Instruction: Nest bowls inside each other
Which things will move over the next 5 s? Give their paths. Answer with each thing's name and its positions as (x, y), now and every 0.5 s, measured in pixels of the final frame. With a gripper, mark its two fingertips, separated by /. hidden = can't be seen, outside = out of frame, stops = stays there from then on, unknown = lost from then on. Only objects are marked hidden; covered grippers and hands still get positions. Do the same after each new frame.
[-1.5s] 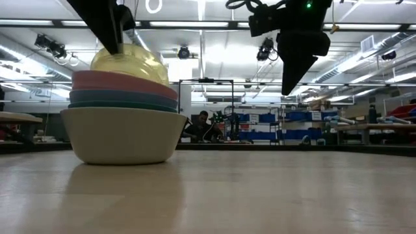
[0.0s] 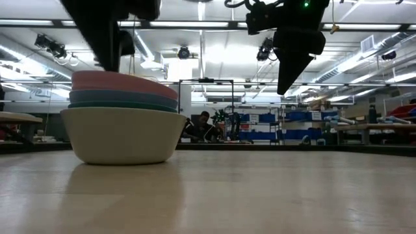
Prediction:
robot's left gripper: (115, 75)/(109, 65) (135, 36)/(131, 26) outside outside outside (129, 36)/(122, 27) (119, 7)/outside outside outside (102, 9)/outside (110, 64)/(104, 56)
robot's right gripper: (280, 94)/(280, 91) (275, 91)/(274, 86) (216, 28)/(219, 29) outside outside (335, 23)/(324, 32) (343, 11)/(332, 21) (345, 1)/(334, 13) outside outside (342, 44)/(331, 53)

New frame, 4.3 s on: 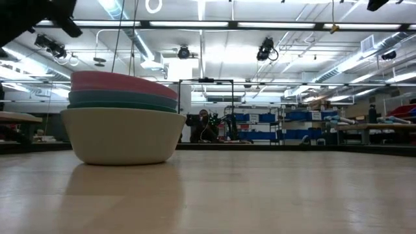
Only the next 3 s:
robot's left gripper: outside (110, 40)/(103, 31) (110, 64)/(104, 57) (111, 58)/(105, 51) stops
robot's right gripper: outside (345, 13)/(334, 24) (336, 52)/(327, 60) stops

